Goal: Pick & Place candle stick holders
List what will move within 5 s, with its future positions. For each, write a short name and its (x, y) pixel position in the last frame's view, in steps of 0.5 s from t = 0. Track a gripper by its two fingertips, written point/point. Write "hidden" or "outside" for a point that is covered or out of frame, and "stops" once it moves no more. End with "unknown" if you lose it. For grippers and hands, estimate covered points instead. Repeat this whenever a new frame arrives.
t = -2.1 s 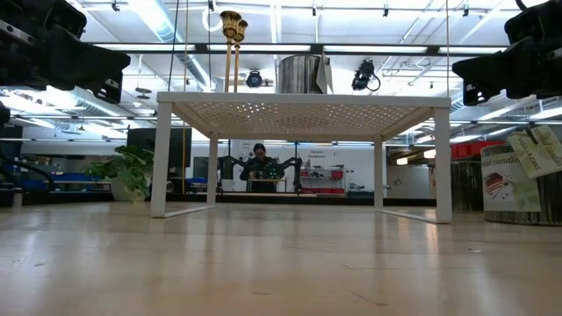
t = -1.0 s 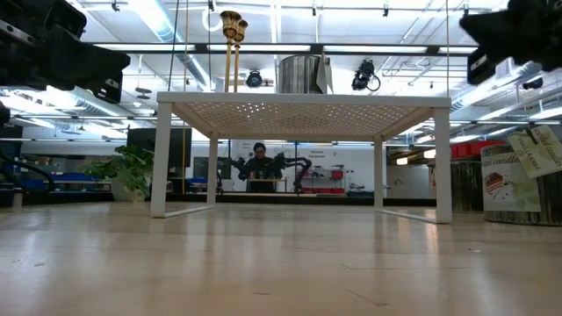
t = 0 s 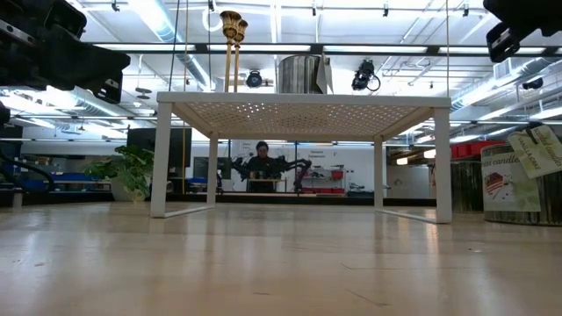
robot's right gripper: outside/(487, 2) outside/(489, 9) (499, 5)/(482, 22) (485, 12)/(472, 28) (478, 4)/(464, 19) outside/(466, 14) outside outside outside outside outside

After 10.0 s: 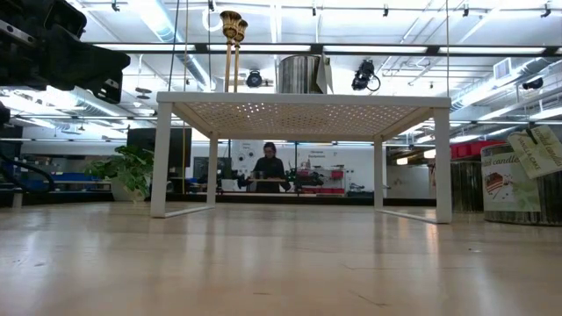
tall gold candlestick holder: hidden hidden (526, 18) (452, 25) (377, 32) (303, 39) (287, 41) (271, 43) (267, 47) stops
robot's right gripper: outside outside outside outside outside outside outside outside outside/(257, 1) (255, 1)/(255, 11) (255, 4)/(255, 15)

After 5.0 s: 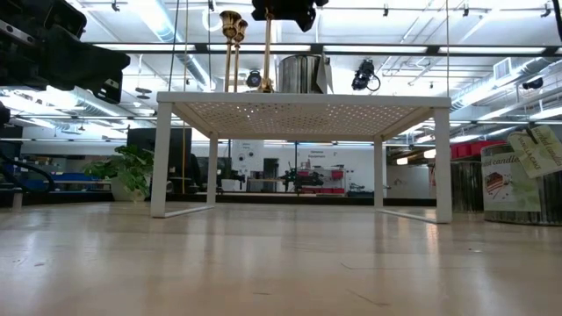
robot's right gripper: (255, 4)/(255, 15) outside/(252, 14) outside/(252, 17) outside/(267, 8) (300, 0)/(294, 24) (298, 18)/(294, 30) (304, 62)/(303, 63) (303, 82)/(303, 82) (300, 86)/(300, 86) (320, 39)/(320, 39) (312, 21)/(312, 21)

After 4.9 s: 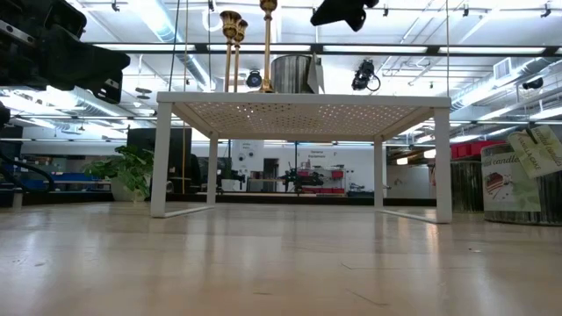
silver candle tin with tag: (294, 77) (294, 77) (294, 77) (296, 77) (302, 77) (313, 77) (325, 77) (336, 78) stops
robot's right gripper: (313, 21)/(313, 21) (303, 35)/(303, 35) (306, 54)/(306, 54) (307, 61)/(307, 61) (316, 67)/(316, 67) (325, 68)/(325, 68) (338, 69)/(338, 69) (353, 68)/(353, 68) (349, 45)/(349, 45) outside outside

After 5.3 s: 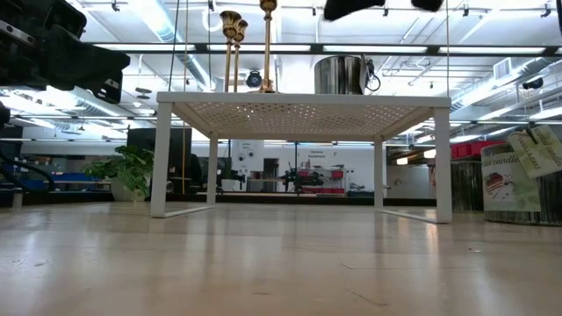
robot's right gripper: (326, 21)/(326, 21) (314, 60)/(314, 60) (303, 70)/(303, 70) (297, 78)/(297, 78) (294, 90)/(294, 90) (287, 94)/(287, 94) (274, 85)/(274, 85) (293, 52)/(293, 52) (352, 22)/(352, 22) (395, 62)/(395, 62) (407, 79)/(405, 80)

